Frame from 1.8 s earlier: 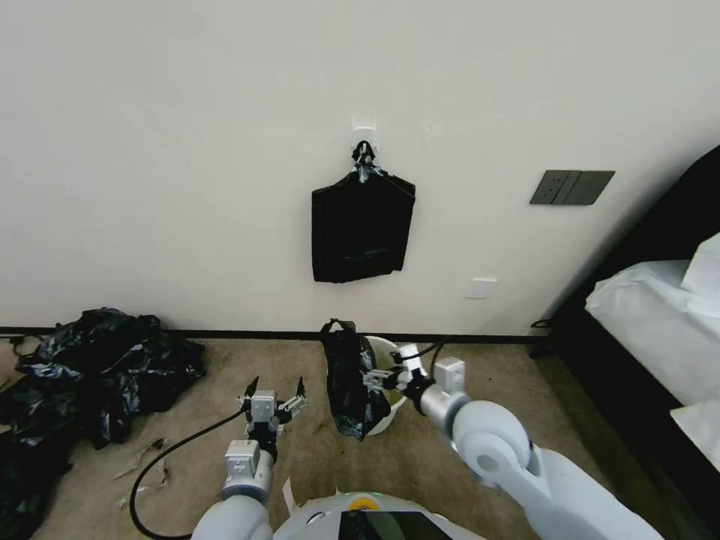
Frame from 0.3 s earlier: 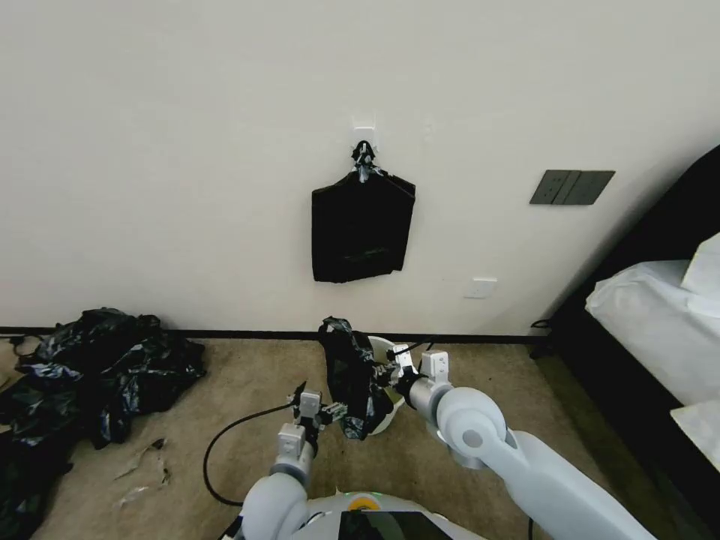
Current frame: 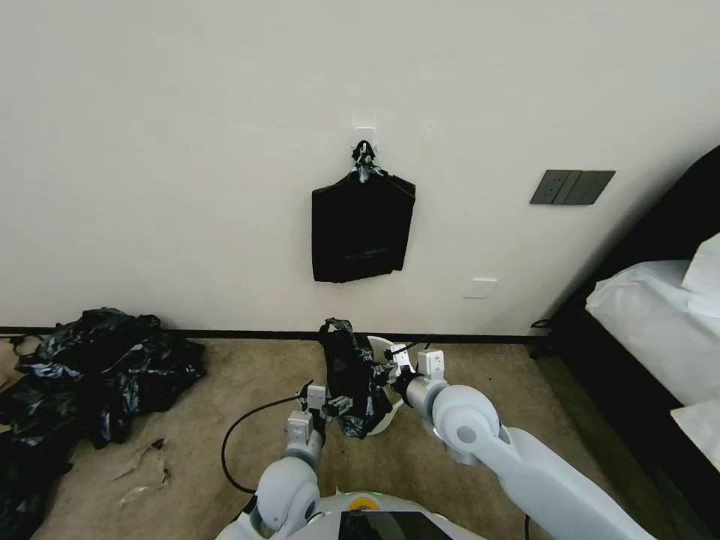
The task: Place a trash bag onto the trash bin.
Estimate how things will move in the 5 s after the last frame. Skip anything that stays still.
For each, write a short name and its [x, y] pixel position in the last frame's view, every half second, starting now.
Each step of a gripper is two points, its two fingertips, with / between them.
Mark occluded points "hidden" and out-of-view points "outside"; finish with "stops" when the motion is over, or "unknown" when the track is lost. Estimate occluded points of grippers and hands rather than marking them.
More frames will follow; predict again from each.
black trash bag: [354, 379] [353, 378] [353, 375] [354, 371] [356, 367] [349, 362] [348, 363] [345, 361] [345, 361] [353, 385] [362, 384]
pale green trash bin: [367, 387] [367, 387] [367, 386] [368, 387] [366, 389] [347, 376] [345, 373] [343, 371] [343, 370] [351, 386] [357, 396]
robot's left gripper: [313, 382]/[349, 385] [314, 378]/[348, 377] [321, 379]/[346, 375] [329, 379]/[337, 378] [326, 376]/[328, 375] [311, 364]/[313, 363] [309, 361]/[311, 360] [301, 358]/[303, 357] [301, 357]/[304, 356] [308, 361]/[310, 361] [308, 365]/[311, 365]
robot's right gripper: [370, 363]/[370, 363] [371, 363]/[371, 363] [373, 364]/[373, 364] [376, 364]/[376, 364] [382, 365]/[382, 365] [395, 370]/[395, 370] [403, 382]/[402, 382] [420, 371]/[402, 377] [409, 338]/[373, 362] [389, 324]/[363, 346] [376, 340]/[366, 347]

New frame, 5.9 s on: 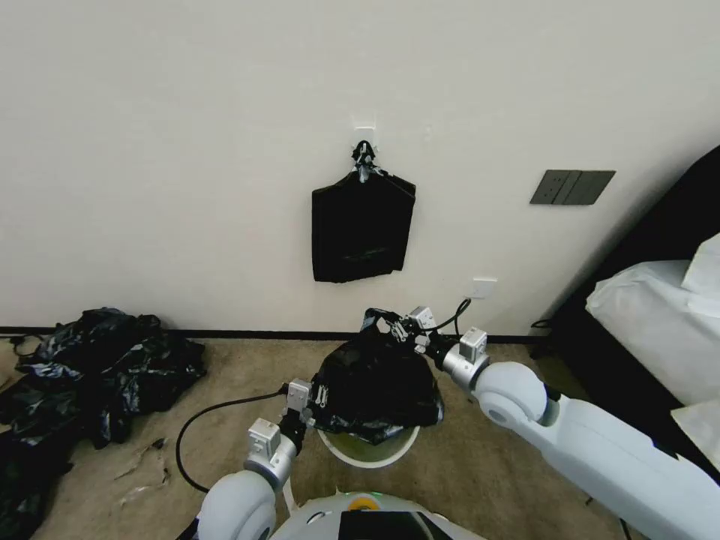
black trash bag: [377, 381] [377, 383] [377, 384] [377, 385] [379, 382] [375, 378] [363, 374] [354, 361] [350, 354] stops
pale green trash bin: [368, 413] [369, 410] [369, 407] [370, 404] [378, 403] [372, 395] [362, 388] [354, 376] [350, 368] stops
robot's left gripper: [328, 368]/[331, 369] [332, 362]/[334, 362] [332, 359]/[335, 360] [331, 360]/[334, 361] [335, 356]/[338, 357] [329, 356]/[332, 356] [320, 356]/[322, 357] [311, 353]/[313, 353] [306, 344]/[309, 344] stops
robot's right gripper: [382, 311]/[382, 312] [393, 329]/[393, 329] [390, 335]/[390, 335] [394, 337]/[394, 337] [398, 348]/[398, 348] [401, 340]/[397, 348] [417, 324]/[404, 347] [438, 313]/[410, 326] [425, 347]/[396, 349] [406, 355]/[391, 356] [400, 354]/[400, 354]

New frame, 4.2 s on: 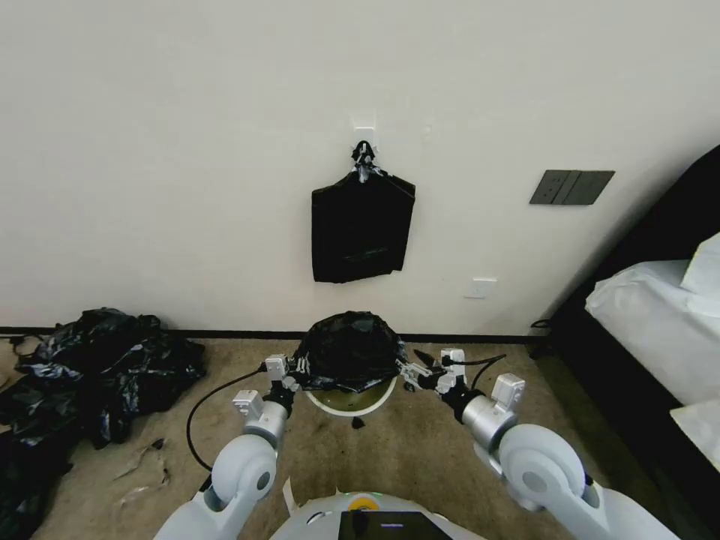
black trash bag: [350, 352] [350, 353] [352, 350] [351, 347] [344, 347] [344, 349] [339, 339] [345, 346] [352, 354] stops
pale green trash bin: [350, 366] [350, 366] [350, 363] [348, 355] [343, 351] [343, 354] [338, 347] [344, 353] [350, 360] stops
robot's left gripper: [306, 344]/[309, 344] [307, 345]/[309, 345] [305, 343]/[308, 343] [305, 339]/[307, 338] [301, 337]/[303, 336] [302, 339]/[304, 338] [297, 331]/[299, 330] [305, 340]/[307, 339] stops
robot's right gripper: [417, 351]/[393, 352] [403, 354]/[396, 355] [405, 356]/[405, 356] [408, 372]/[408, 372] [393, 383]/[393, 383] [397, 377]/[387, 379] [418, 371]/[392, 374] [389, 364]/[356, 389] [363, 373]/[343, 392] [357, 376]/[353, 379] [348, 391]/[348, 391]

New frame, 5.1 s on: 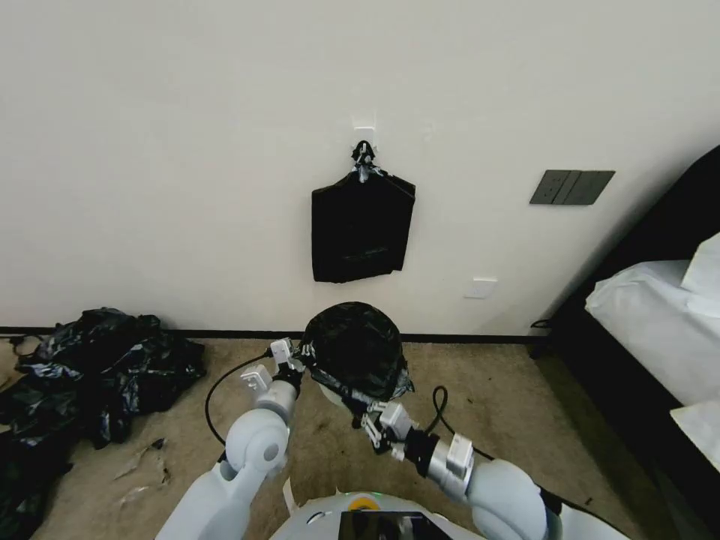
black trash bag: [354, 354] [352, 355] [356, 361] [354, 360] [347, 352] [346, 353] [360, 367] [363, 367] [366, 365] [370, 366] [374, 369]
pale green trash bin: [351, 354] [351, 350] [356, 356] [354, 357] [347, 352] [346, 353] [360, 367] [363, 367] [366, 364] [370, 364] [374, 367]
robot's left gripper: [310, 335]/[312, 334] [309, 335]/[311, 334] [313, 345]/[315, 344] [309, 345]/[311, 343] [306, 337]/[308, 336] [304, 334]/[306, 333] [318, 348]/[321, 347] [325, 348]/[328, 348] [327, 342]/[330, 342] [330, 343]/[333, 342] [334, 345]/[336, 345]
robot's right gripper: [344, 402]/[344, 403] [341, 411]/[341, 411] [350, 418]/[350, 418] [355, 417]/[351, 421] [372, 397]/[354, 417] [396, 380]/[370, 400] [384, 370]/[375, 375] [367, 369]/[367, 369] [351, 369]/[351, 369] [352, 372]/[352, 372] [350, 377]/[350, 377]

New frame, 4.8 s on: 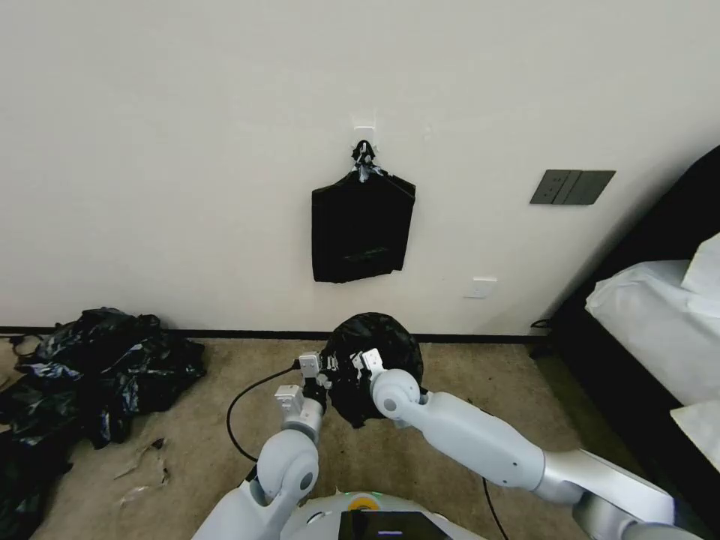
black trash bag: [372, 368] [375, 372] [376, 373] [371, 372] [374, 373] [375, 376] [366, 378] [362, 386] stops
pale green trash bin: [372, 366] [375, 369] [376, 371] [371, 370] [374, 372] [375, 375] [366, 380] [362, 388] stops
robot's left gripper: [332, 344]/[334, 344] [335, 347]/[337, 346] [336, 347]/[338, 347] [330, 346]/[333, 345] [335, 351]/[337, 351] [335, 352]/[337, 352] [328, 351]/[330, 350] [327, 367]/[331, 365] [309, 376]/[331, 371] [270, 346]/[309, 345] [242, 357]/[287, 357]
robot's right gripper: [351, 374]/[350, 374] [351, 380]/[351, 380] [355, 380]/[355, 380] [354, 380]/[354, 380] [362, 372]/[362, 372] [358, 375]/[358, 375] [362, 362]/[350, 368] [391, 351]/[361, 369] [400, 349]/[367, 365] [454, 326]/[414, 333] [505, 364]/[455, 361]

